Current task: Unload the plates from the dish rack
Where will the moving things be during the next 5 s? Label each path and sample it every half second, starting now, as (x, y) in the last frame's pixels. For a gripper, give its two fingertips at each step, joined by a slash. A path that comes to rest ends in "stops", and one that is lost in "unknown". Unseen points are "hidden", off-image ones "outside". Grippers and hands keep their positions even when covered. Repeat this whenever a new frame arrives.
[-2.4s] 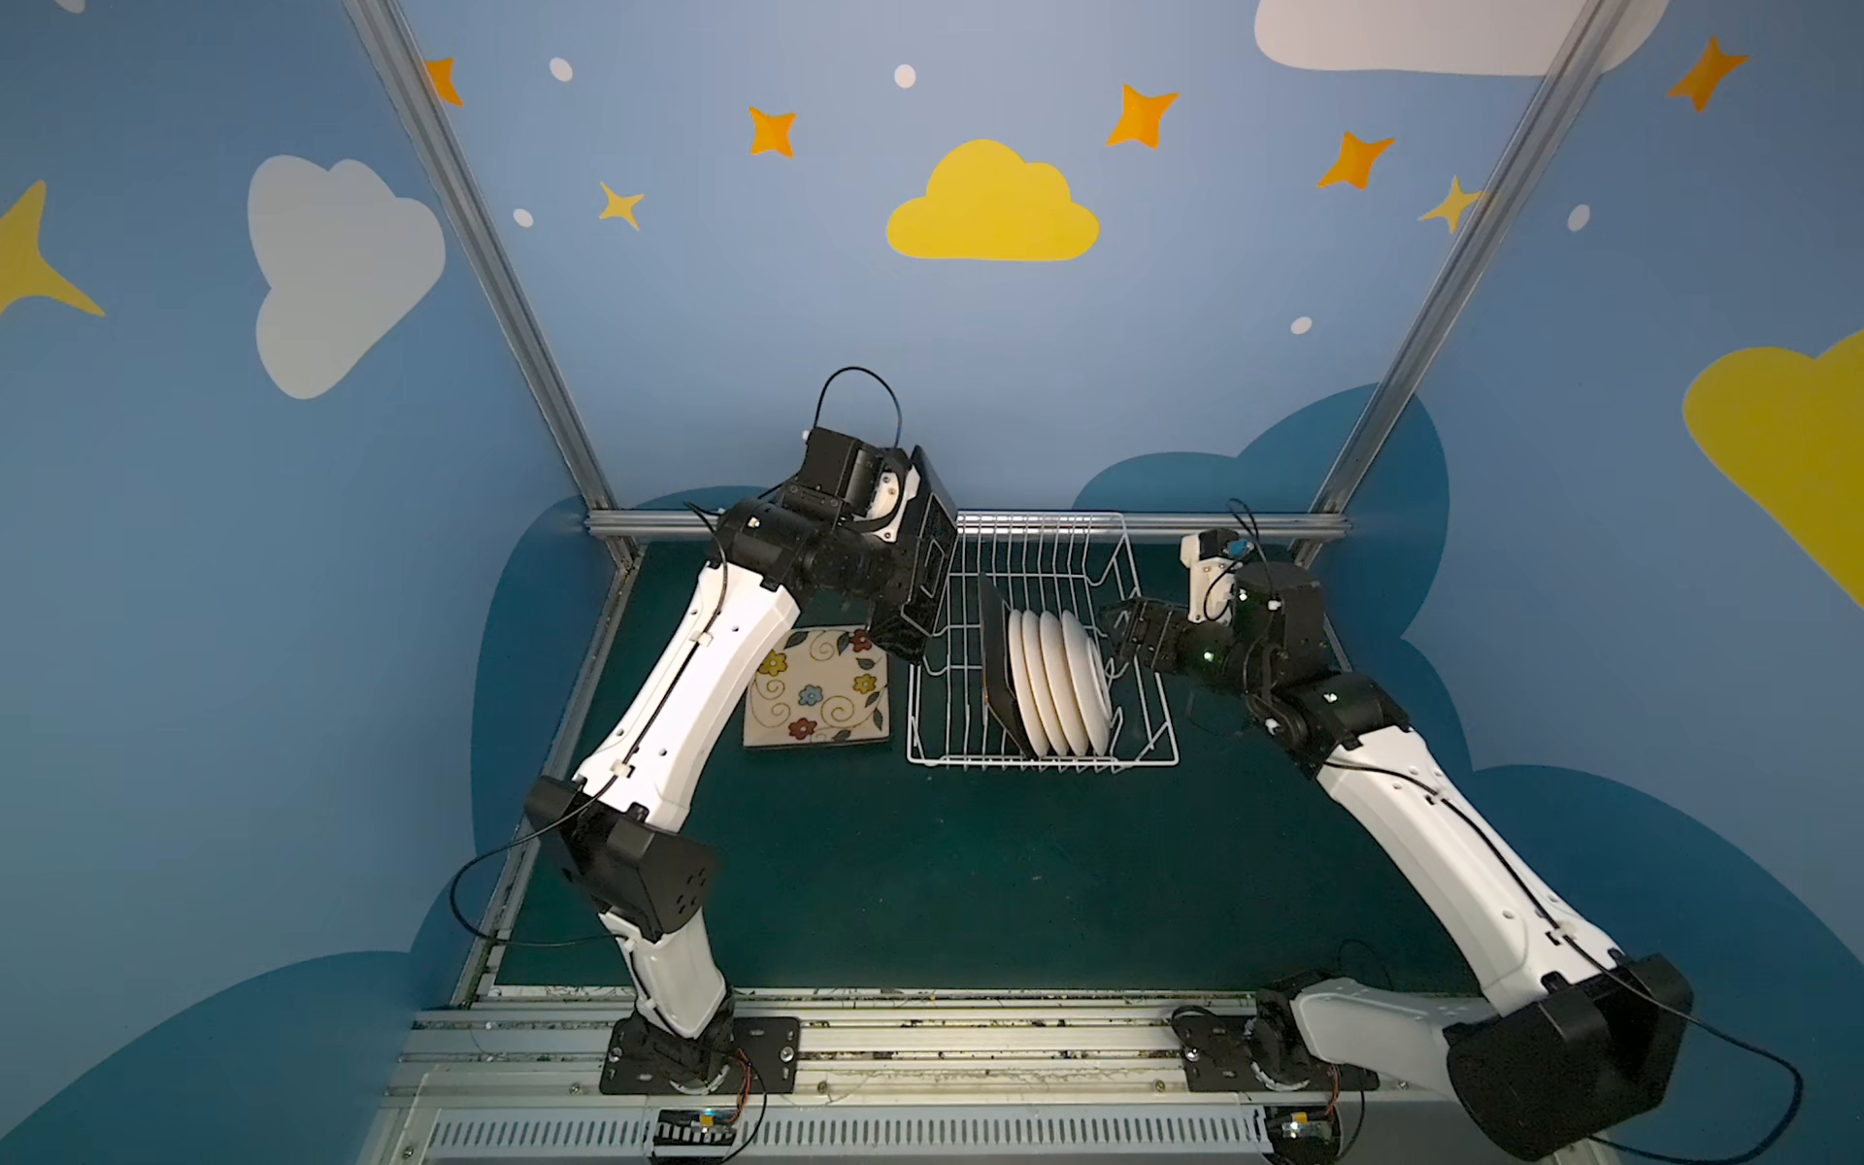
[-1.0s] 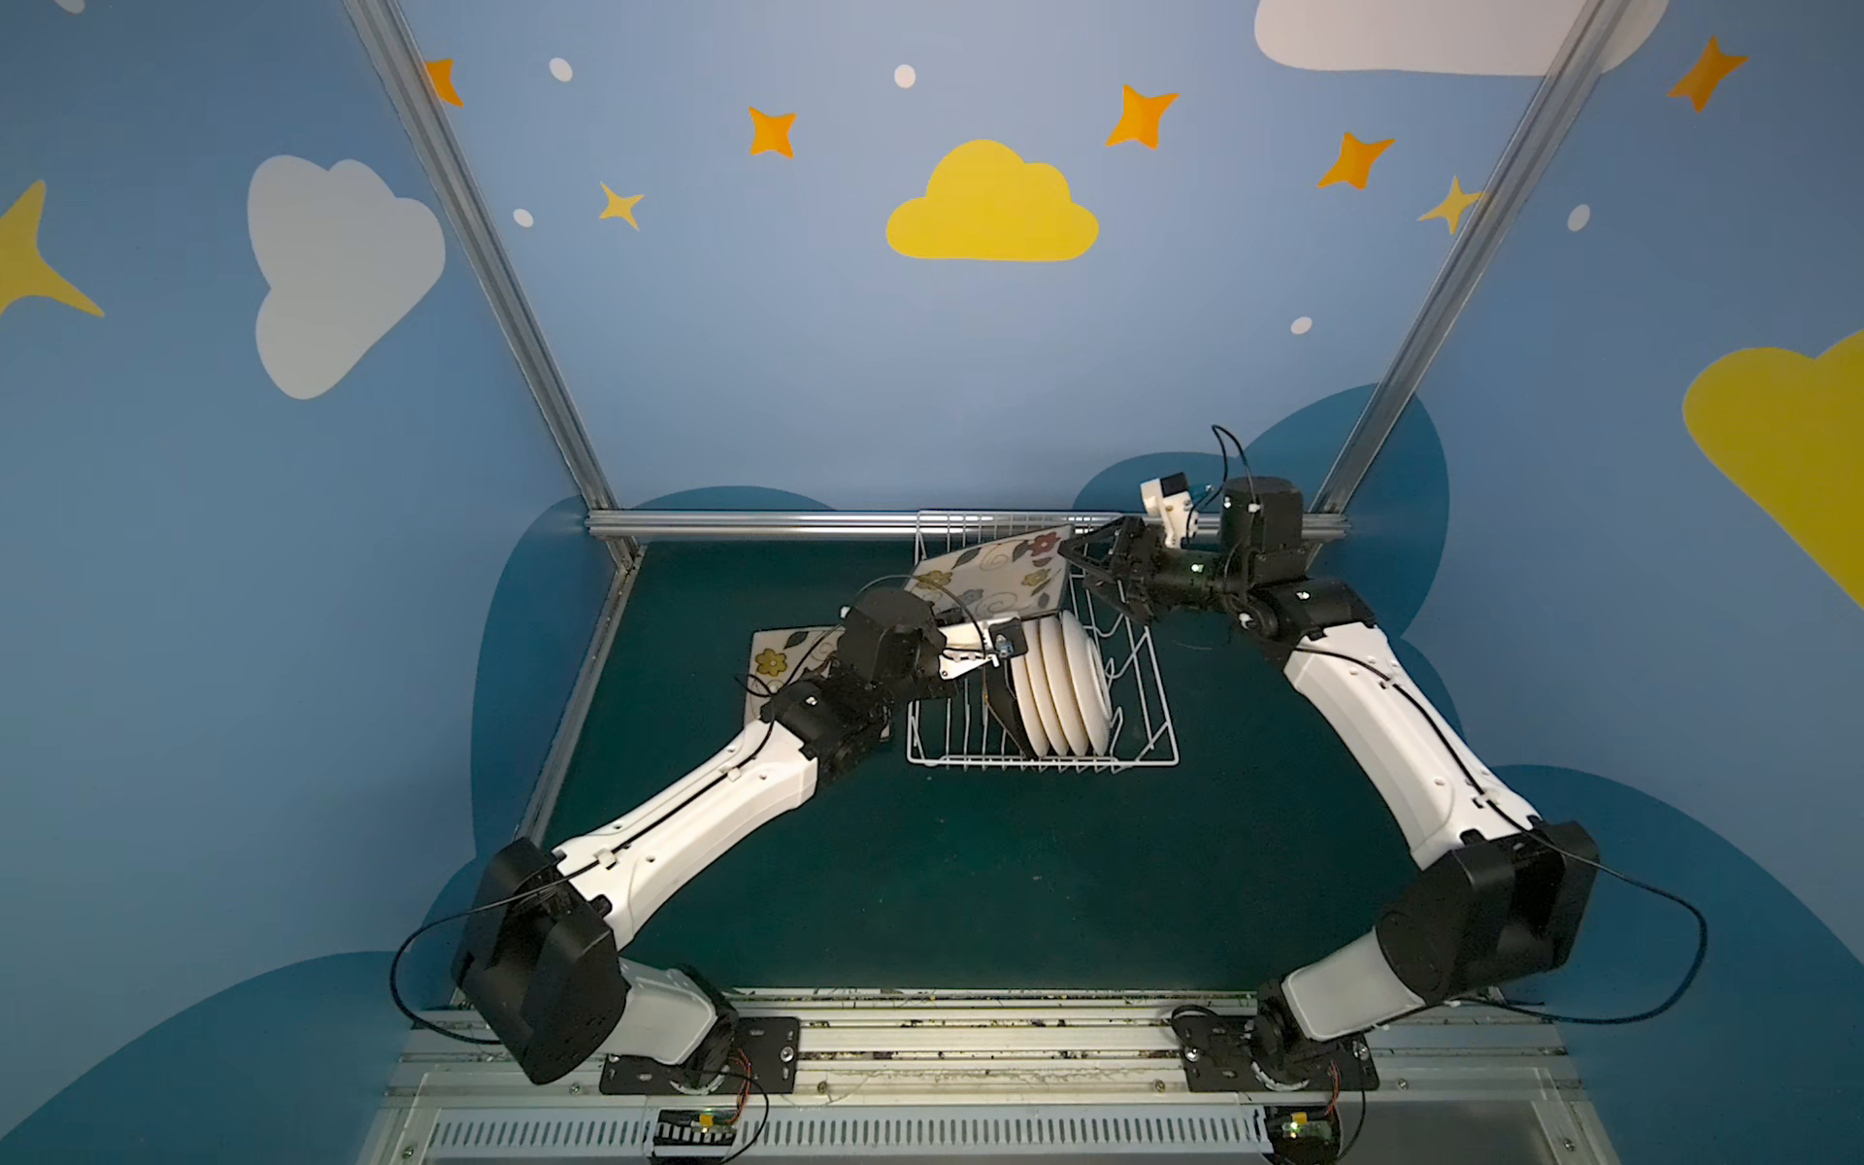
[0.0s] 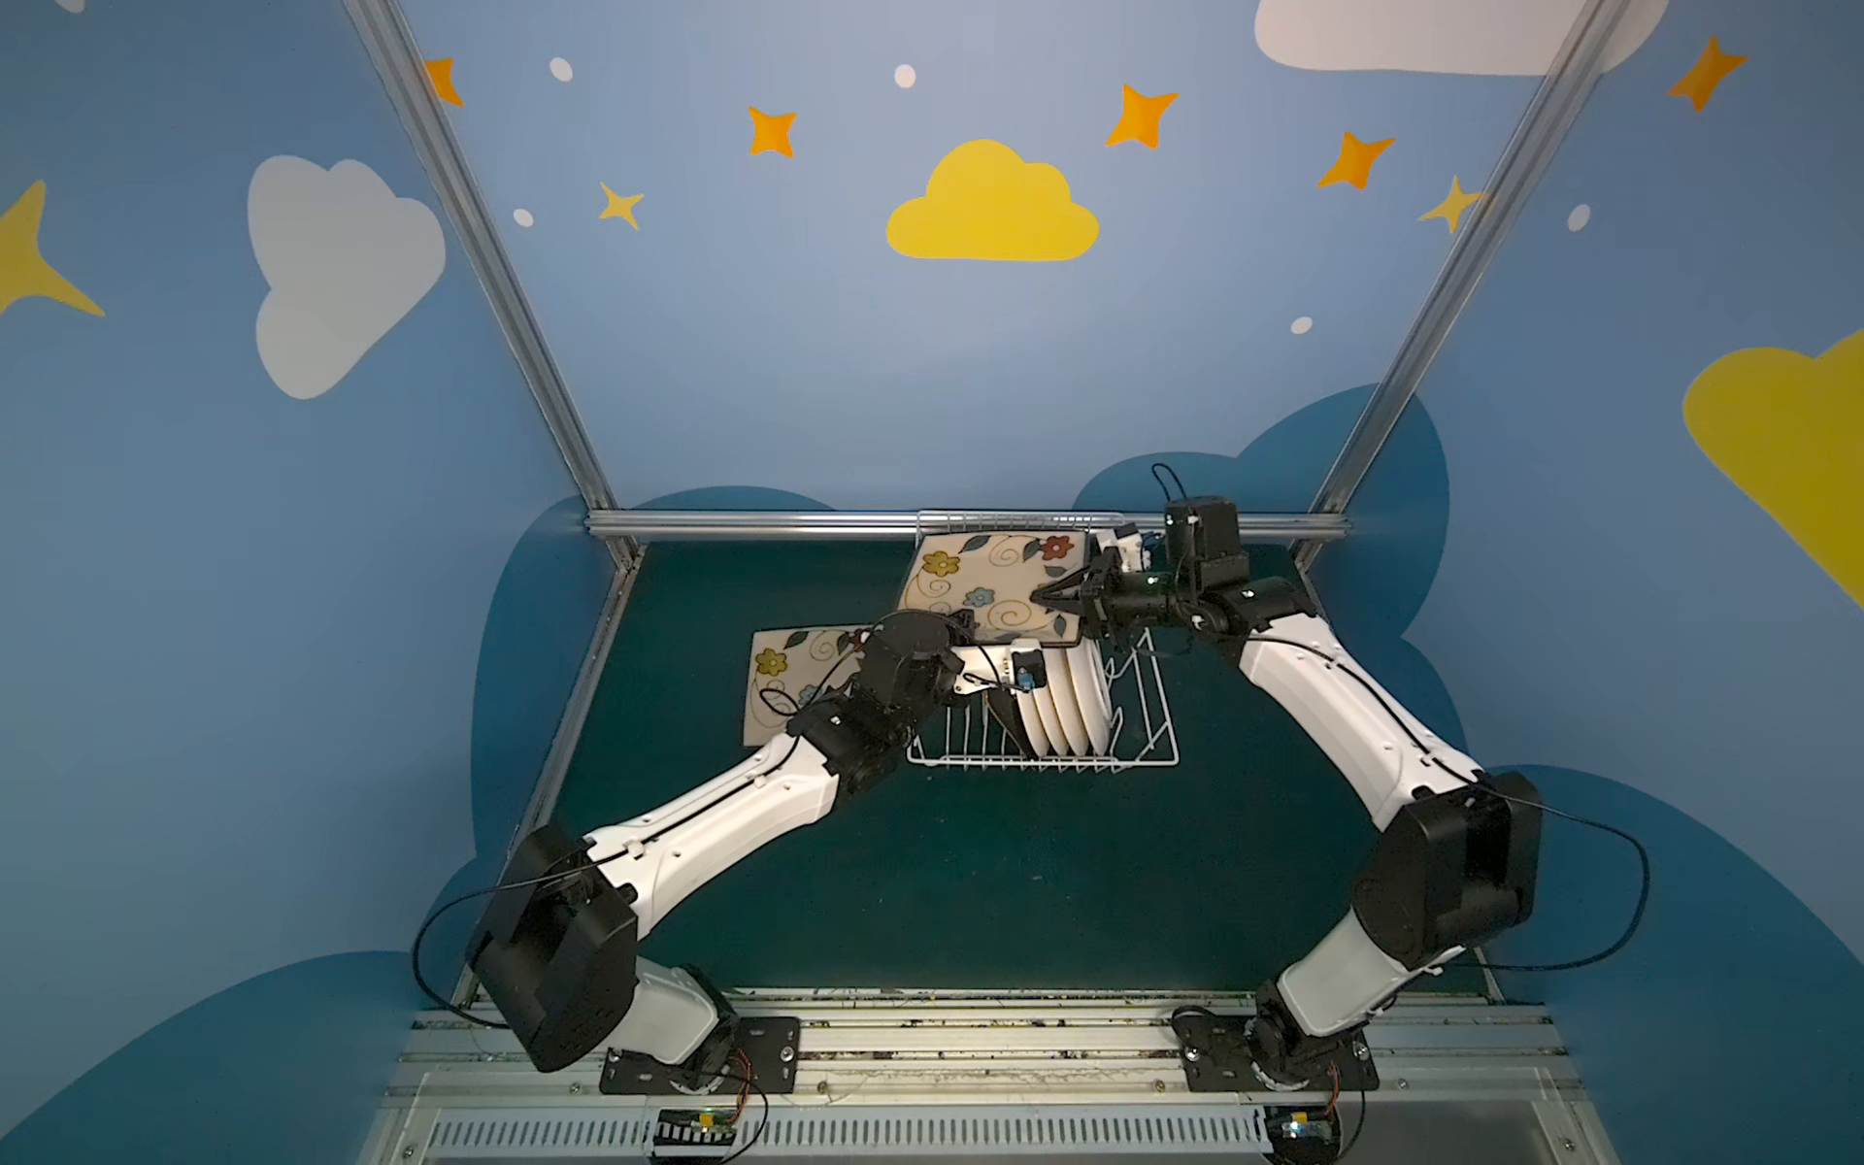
floral square plate: (990, 588) (1000, 582) (1021, 569) (1037, 561) (1036, 566) (1027, 546) (1011, 550) (996, 558) stops
left gripper: (964, 612)/(967, 623) (954, 577)/(975, 623) (916, 535)/(968, 612) (881, 504)/(929, 587) (908, 518)/(901, 555) (939, 534)/(932, 552) (949, 548)/(943, 563) (959, 560)/(953, 572) (954, 565)/(951, 574) stops
right gripper: (1031, 594)/(1037, 606) (1037, 589)/(1040, 598) (1056, 577)/(1059, 585) (1073, 573)/(1076, 582) (1074, 578)/(1077, 587) (1067, 562)/(1070, 571) (1053, 567)/(1056, 576) (1040, 573)/(1042, 581) (1034, 571)/(1037, 580) (1032, 569)/(1039, 582) (1031, 552)/(1042, 582)

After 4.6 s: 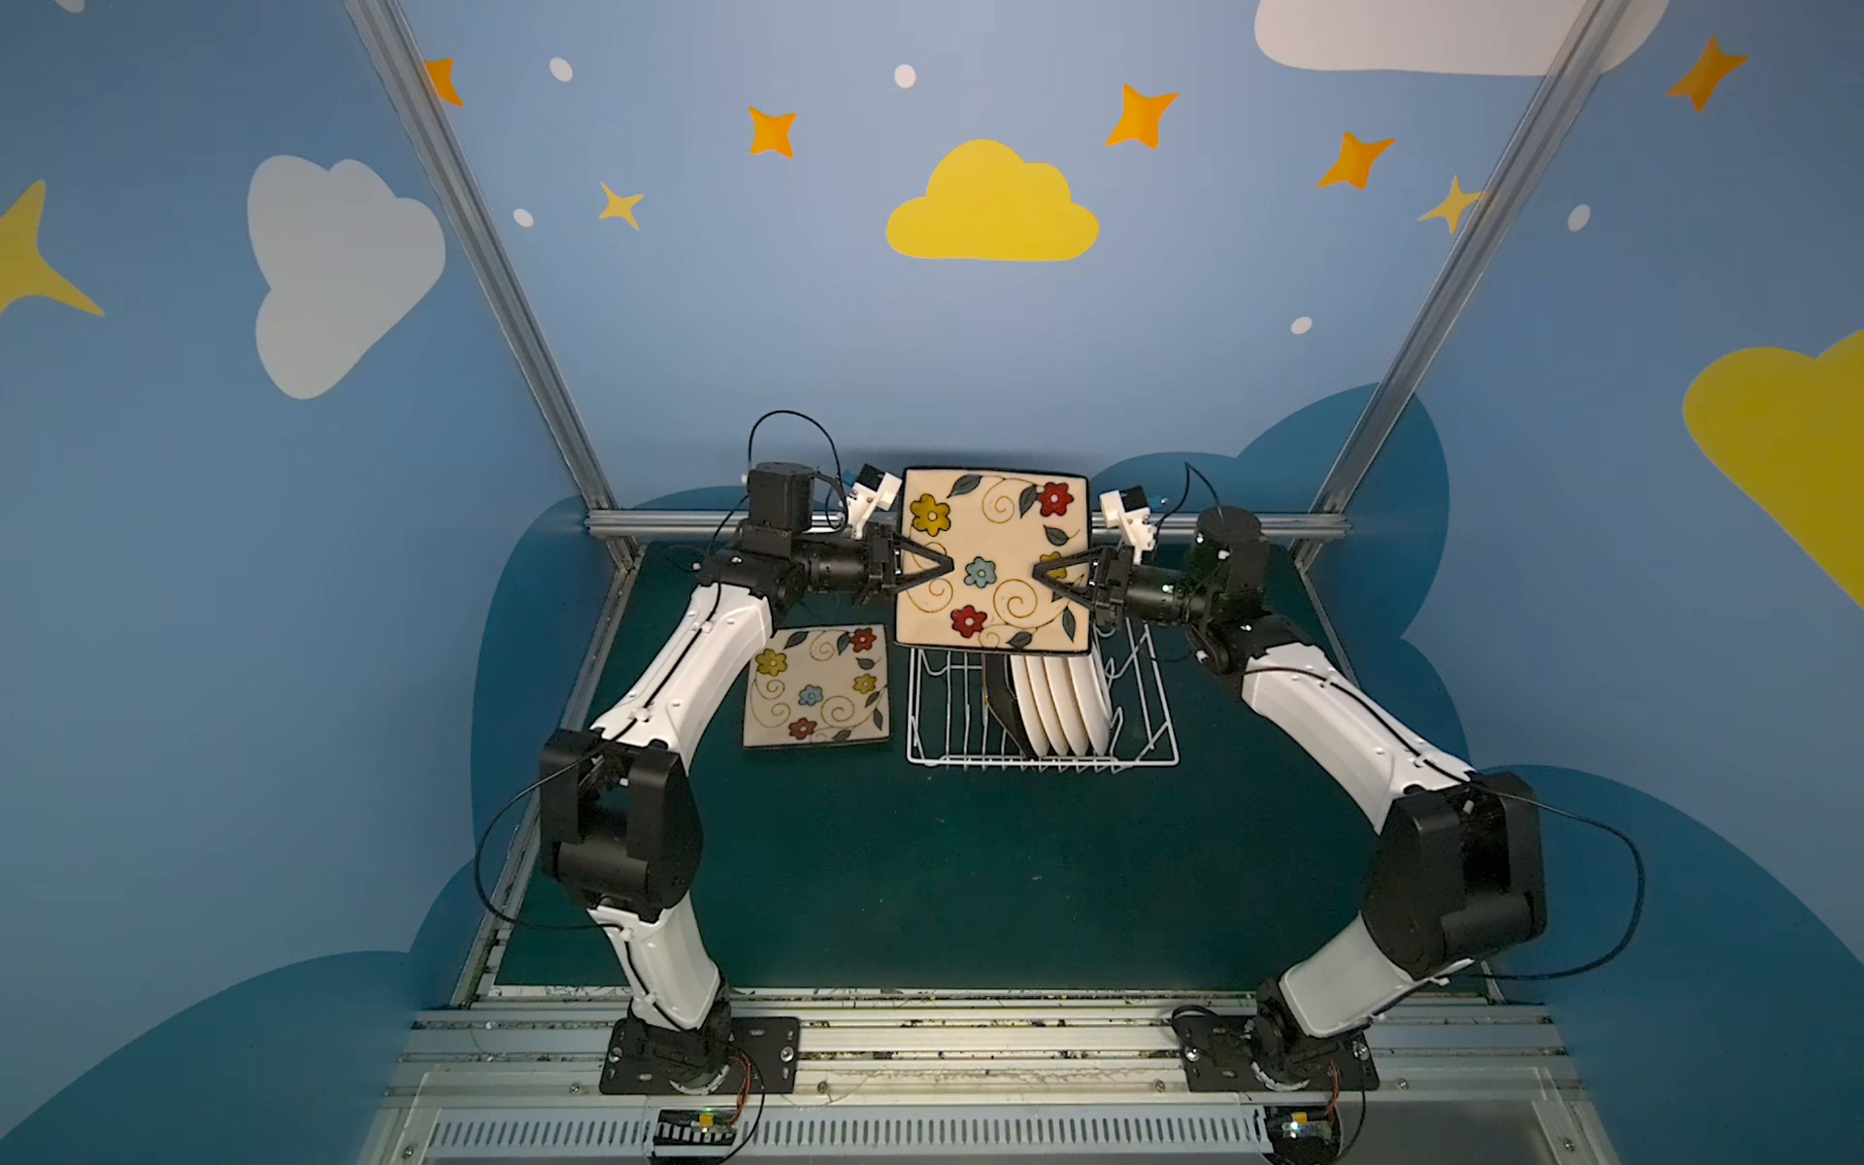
floral square plate: (993, 556) (982, 562) (914, 543) (845, 569) (790, 604) (797, 626) (803, 648) (809, 662) stops
left gripper: (952, 565)/(950, 574) (944, 571)/(941, 580) (878, 551)/(878, 560) (811, 575)/(811, 584) (758, 607)/(758, 616) (765, 627)/(765, 635) (771, 646)/(771, 655) (778, 659)/(777, 668) stops
right gripper: (1031, 568)/(1040, 582) (1031, 548)/(1043, 582) (1063, 560)/(1077, 590) (1060, 587)/(1075, 613) (1051, 612)/(1066, 635) stops

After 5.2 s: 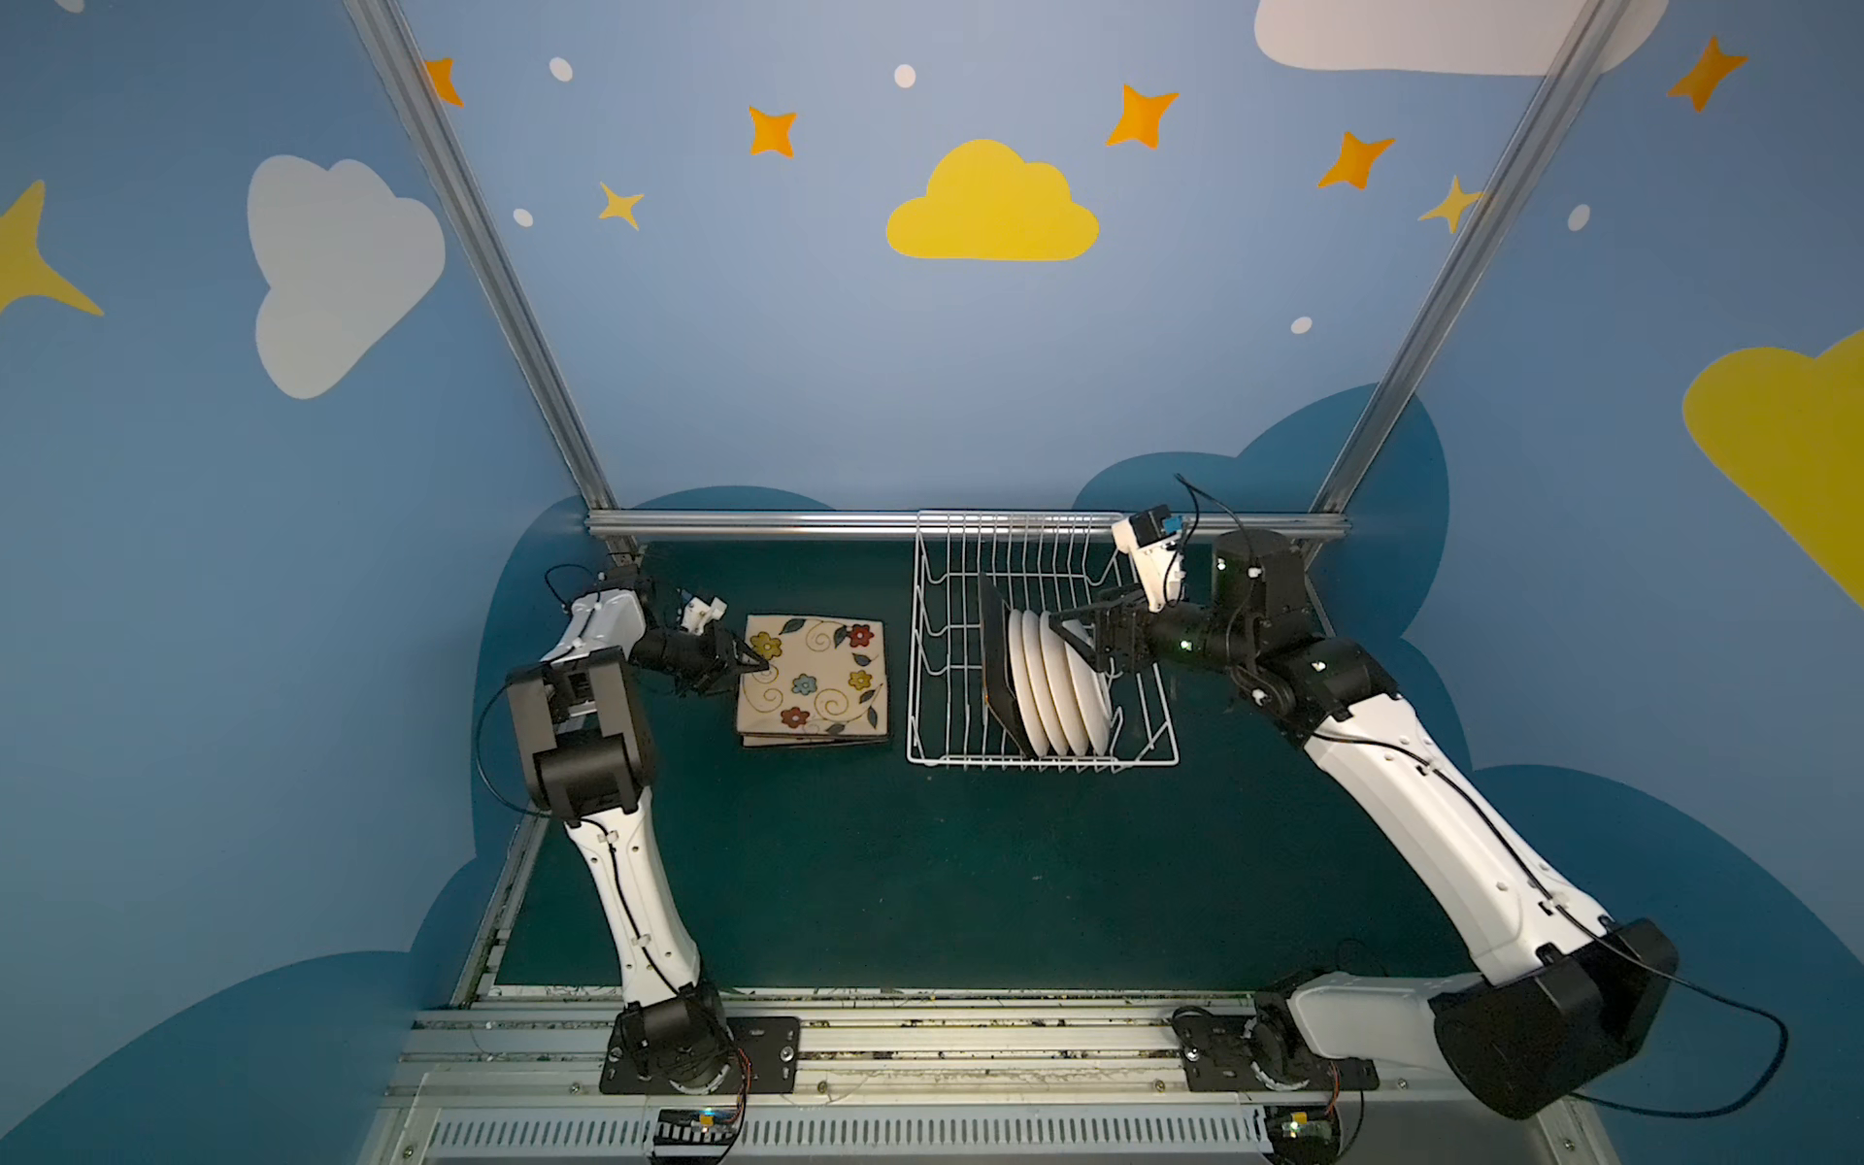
left gripper: (769, 661)/(766, 676) (762, 669)/(756, 687) (756, 657)/(750, 677) (764, 624)/(755, 642) (824, 600)/(817, 620) (885, 577)/(880, 597) (955, 593)/(940, 608) (1001, 605)/(980, 620) (999, 617)/(976, 631) stops
right gripper: (1046, 617)/(1063, 641) (1045, 617)/(1062, 641) (1043, 618)/(1060, 641) (1044, 621)/(1061, 644) (1052, 624)/(1068, 647) (1060, 626)/(1075, 649) (1082, 630)/(1093, 655) (1098, 631)/(1107, 658) stops

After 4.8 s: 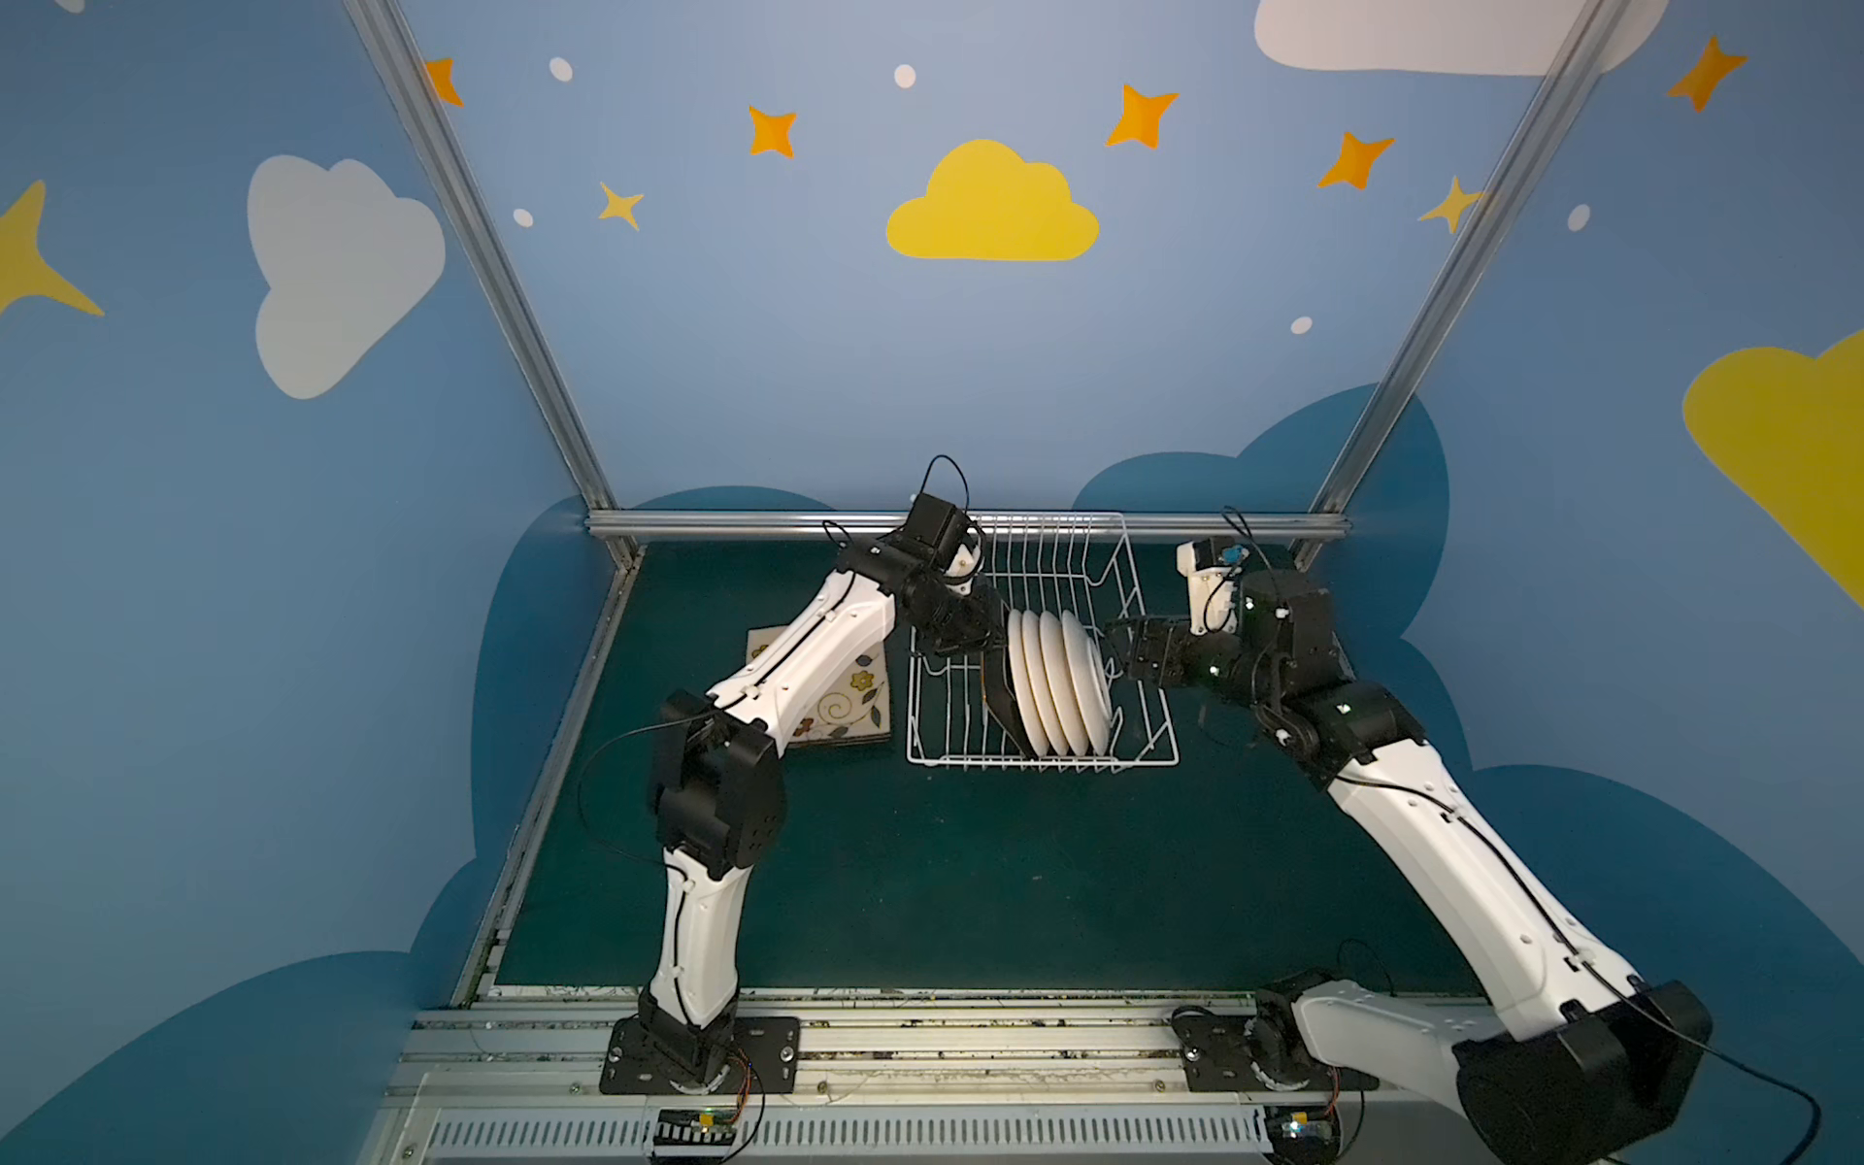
black square plate: (999, 667) (999, 667) (997, 667) (996, 667) (996, 666) (996, 664) (990, 661) (987, 652) (984, 643) (980, 634) (963, 622)
left gripper: (1002, 626)/(979, 638) (1002, 626)/(981, 638) (997, 636)/(984, 642) (996, 638)/(984, 644) (995, 637)/(983, 642) (993, 635)/(982, 641) (987, 632)/(976, 638) (979, 623)/(967, 629) (974, 616)/(963, 622) (969, 608)/(957, 614) (952, 601)/(940, 607)

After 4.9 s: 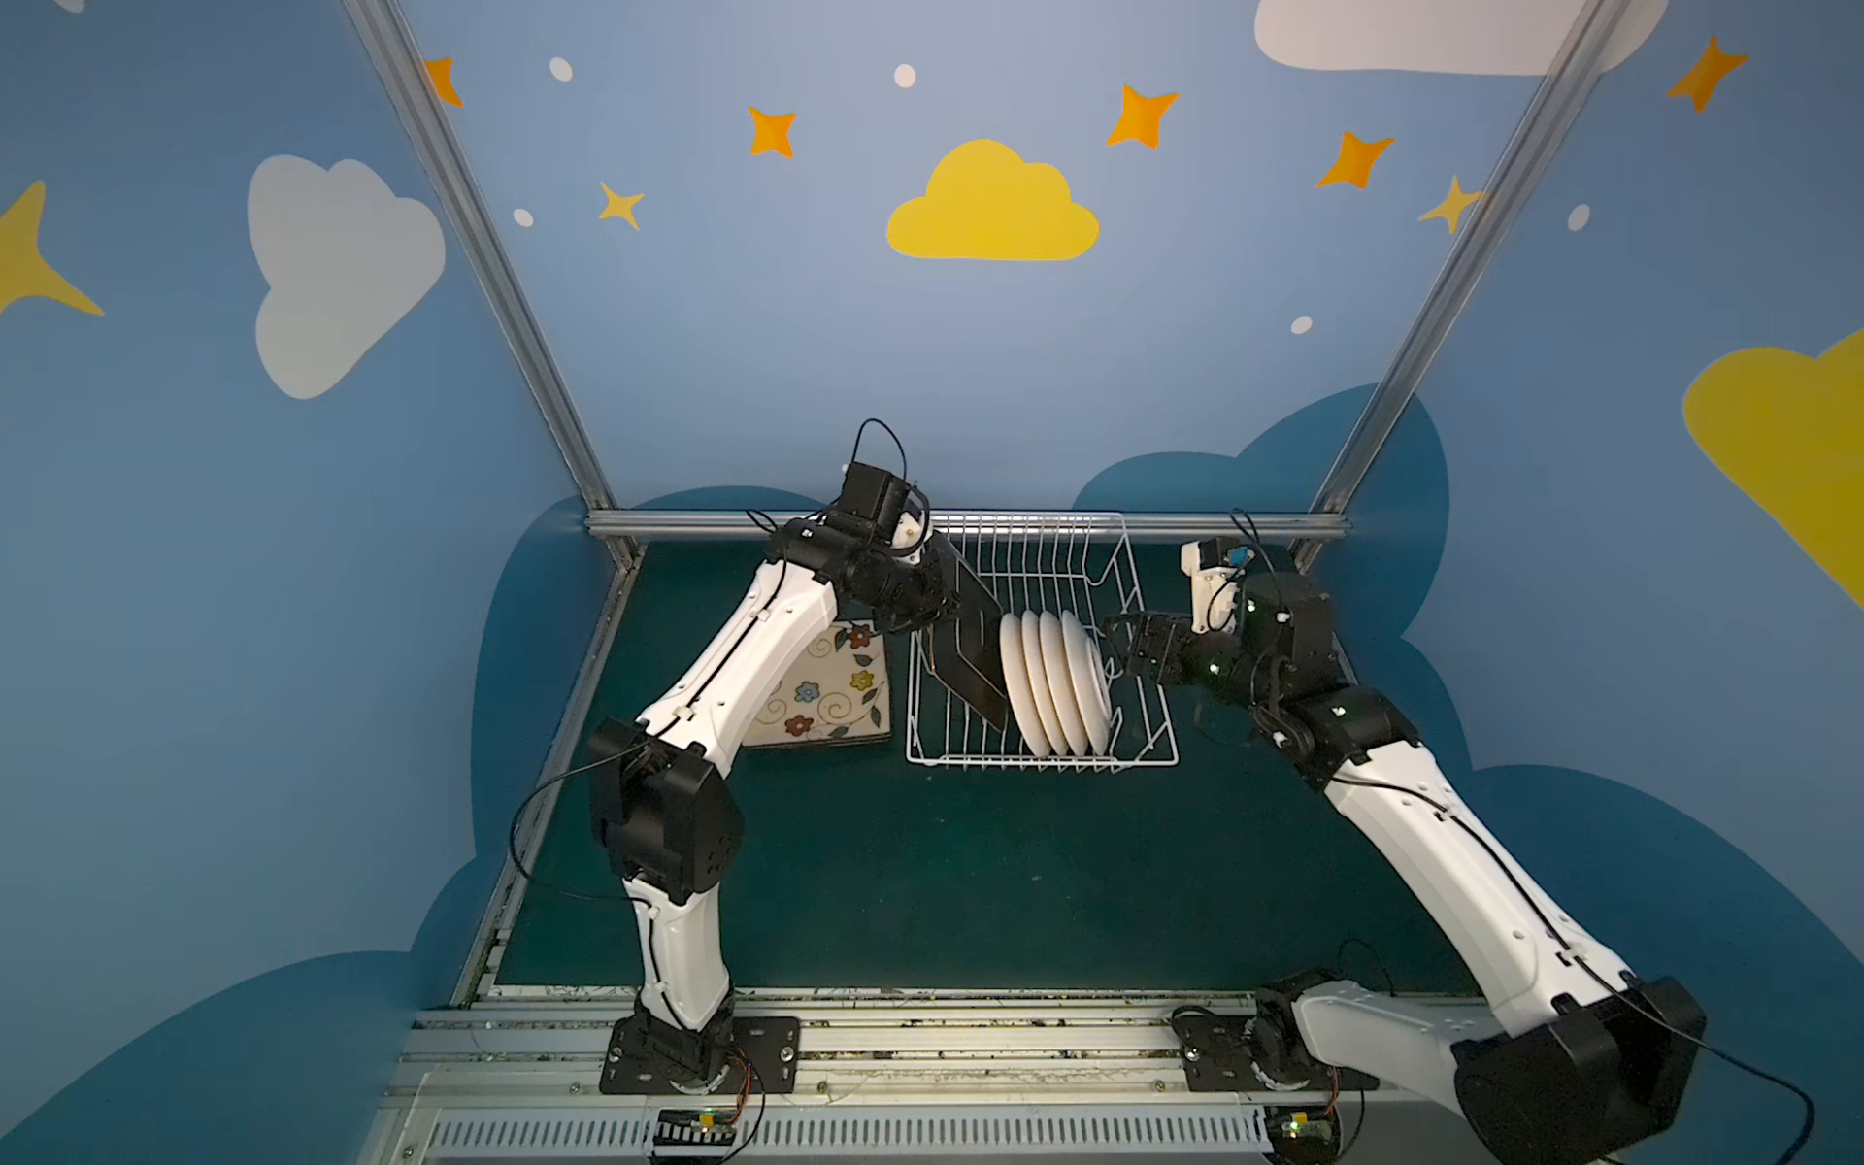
black square plate: (967, 626) (949, 603) (931, 580) (912, 569) (929, 571) (951, 581) (968, 596) (979, 604) (982, 608) (984, 611) (1002, 594)
left gripper: (955, 603)/(944, 609) (938, 593)/(927, 598) (921, 583)/(910, 587) (910, 588)/(899, 585) (922, 603)/(914, 594) (939, 621)/(934, 609) (955, 638)/(952, 627) (964, 644)/(961, 629) (964, 645)/(960, 621) (964, 646)/(959, 613) (932, 651)/(894, 582)
right gripper: (1101, 620)/(1107, 647) (1100, 618)/(1106, 644) (1099, 616)/(1104, 642) (1092, 591)/(1100, 619) (1076, 571)/(1088, 600) (1059, 563)/(1074, 594) (1043, 571)/(1056, 601) (1032, 583)/(1042, 607) (1028, 592)/(1035, 609) (1023, 601)/(1027, 611) (1041, 590)/(1044, 599)

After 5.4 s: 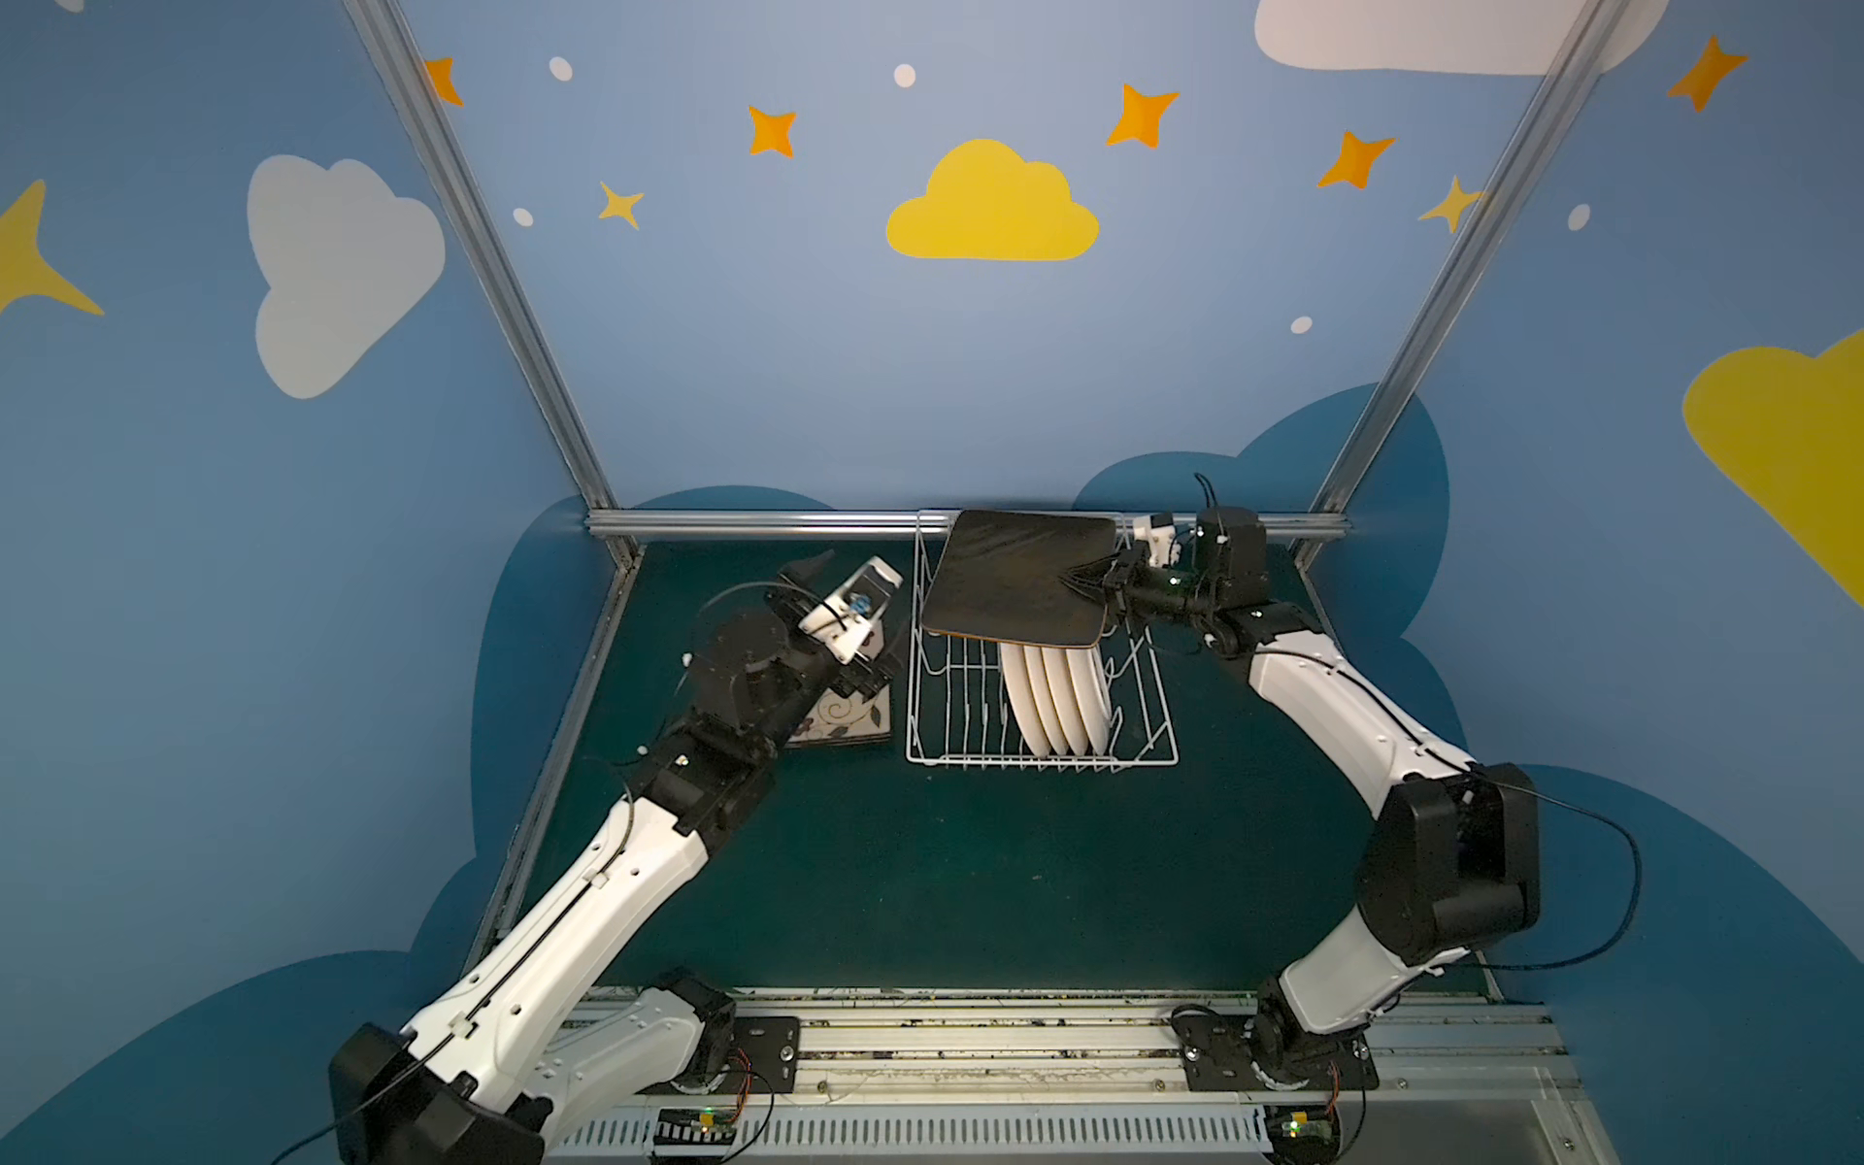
black square plate: (1019, 577) (1025, 580) (1025, 585) (1025, 585) (1025, 585) (1025, 585) (1023, 585) (1012, 581) (993, 572) (935, 549) (845, 542)
left gripper: (900, 655)/(830, 553) (865, 617)/(874, 556) (914, 591)/(920, 574) (937, 593)/(943, 579) (960, 595)/(966, 584) (978, 596)/(984, 588) (974, 594)/(980, 588) (965, 593)/(970, 585) (946, 585)/(949, 579) (886, 568)/(886, 560) (798, 568)/(798, 559)
right gripper: (1060, 577)/(1063, 585) (1075, 580)/(1078, 588) (1069, 582)/(1072, 591) (1067, 579)/(1071, 589) (1065, 576)/(1070, 587) (1063, 573)/(1069, 587) (1062, 571)/(1072, 593) (1064, 573)/(1075, 601) (1076, 578)/(1089, 608) (1070, 611)/(1084, 635) (1051, 635)/(1069, 655)

